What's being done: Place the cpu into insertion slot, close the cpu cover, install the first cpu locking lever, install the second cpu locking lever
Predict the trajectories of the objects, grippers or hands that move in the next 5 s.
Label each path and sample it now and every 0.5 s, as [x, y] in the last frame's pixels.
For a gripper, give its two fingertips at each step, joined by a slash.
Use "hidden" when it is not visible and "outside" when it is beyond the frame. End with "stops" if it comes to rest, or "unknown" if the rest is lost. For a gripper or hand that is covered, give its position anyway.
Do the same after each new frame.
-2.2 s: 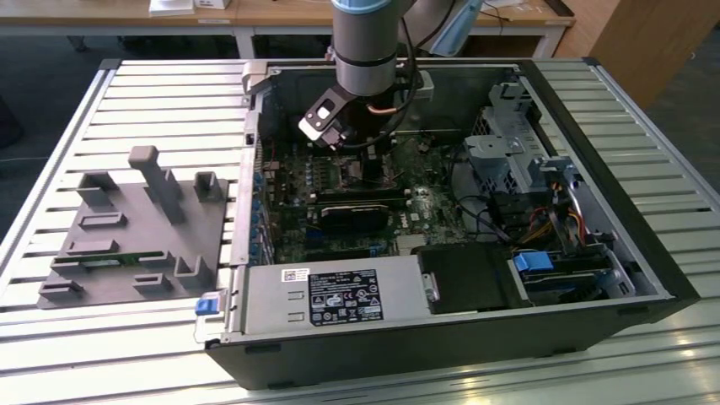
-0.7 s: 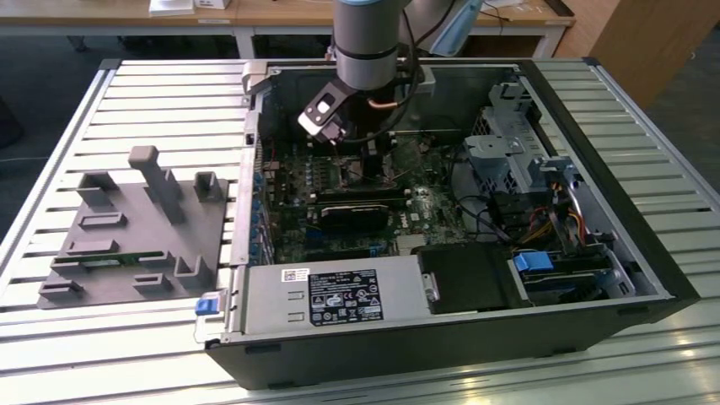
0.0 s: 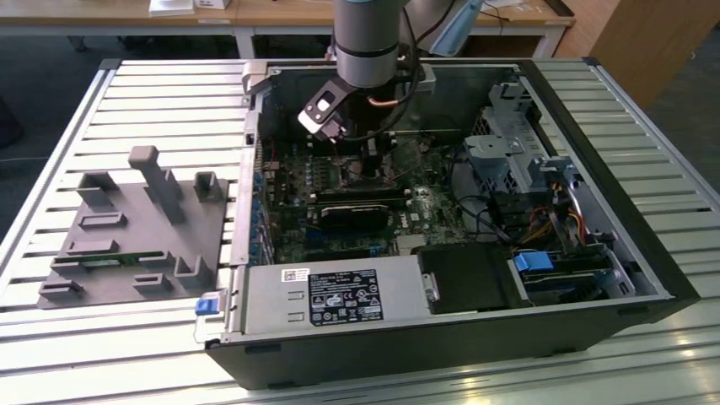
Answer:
gripper: [367, 183]/[364, 166] [366, 179]/[365, 171] [366, 175]/[366, 174] [366, 174]/[366, 174] [365, 174]/[365, 173] [365, 173]/[365, 173] [365, 173]/[365, 173] [365, 172]/[365, 172] [365, 171]/[365, 170] [365, 168]/[365, 168] [365, 165]/[365, 165]

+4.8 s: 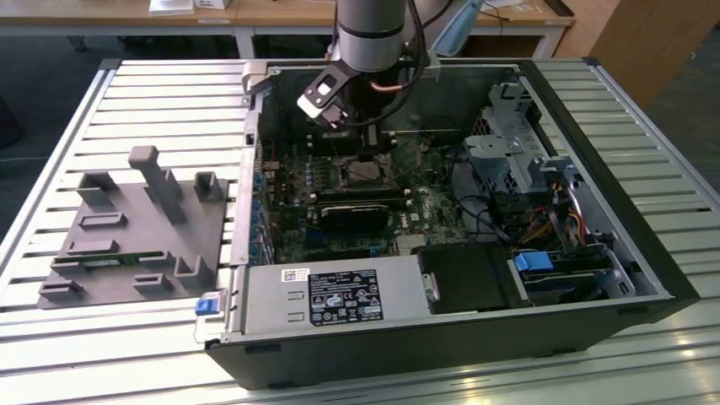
gripper: [365, 166]/[365, 166] [364, 163]/[364, 162] [364, 160]/[364, 160] [364, 158]/[364, 157] [364, 156]/[364, 155] stops

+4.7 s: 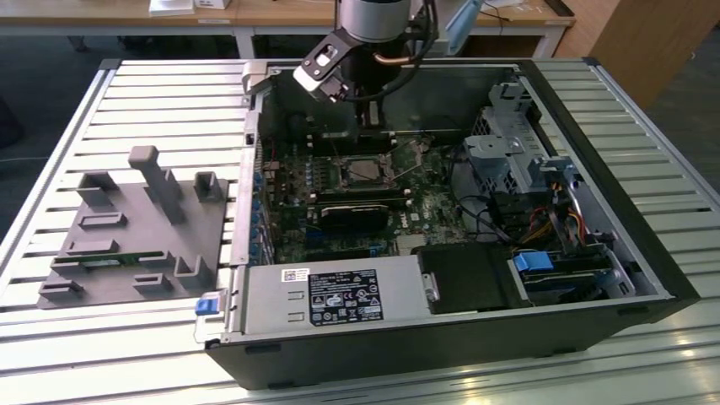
gripper: [363, 152]/[363, 151] [370, 151]/[370, 151] [379, 151]/[379, 150] [386, 149]/[386, 149] [388, 149]/[388, 149] [392, 150]/[392, 150] [397, 151]/[397, 151] [399, 152]/[399, 151] stops

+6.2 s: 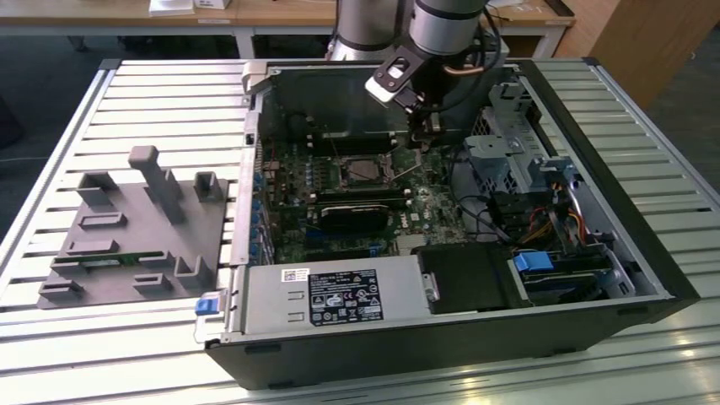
gripper: [412, 154]/[412, 154] [415, 154]/[415, 153] [418, 153]/[418, 153] [420, 153]/[420, 153] [424, 153]/[424, 153] [427, 153]/[427, 153] [429, 154]/[429, 153] [430, 155]/[430, 155] [429, 157]/[429, 157] stops

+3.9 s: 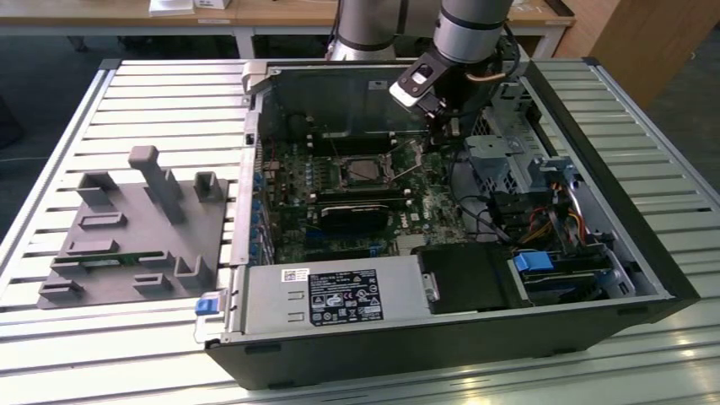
metal cpu cover: [404, 159] [403, 158] [403, 158] [402, 157] [402, 156] [400, 156] [398, 155] [395, 154] [393, 153] stops
gripper: [429, 157]/[429, 156] [428, 157]/[428, 157] [424, 158]/[424, 157] [422, 158]/[422, 157] [421, 158]/[421, 157] [419, 158]/[419, 158] [413, 158]/[413, 158] [408, 158]/[408, 158] [404, 159]/[404, 158] stops

